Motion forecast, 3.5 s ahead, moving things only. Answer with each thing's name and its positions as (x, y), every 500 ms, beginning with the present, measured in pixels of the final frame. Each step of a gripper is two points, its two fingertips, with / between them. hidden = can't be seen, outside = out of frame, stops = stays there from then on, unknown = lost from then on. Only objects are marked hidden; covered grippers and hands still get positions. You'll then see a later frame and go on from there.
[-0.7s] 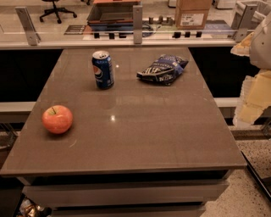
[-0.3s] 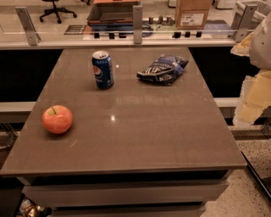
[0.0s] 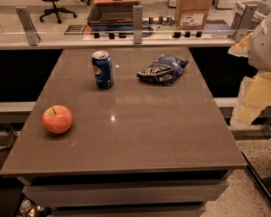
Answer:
robot gripper: (236, 125)/(230, 51) (211, 132)/(207, 59) (182, 136)/(184, 64) (162, 138)/(168, 67) (147, 133)/(156, 67) (125, 116)/(141, 62) (123, 94)/(143, 55) (122, 93)/(140, 58)

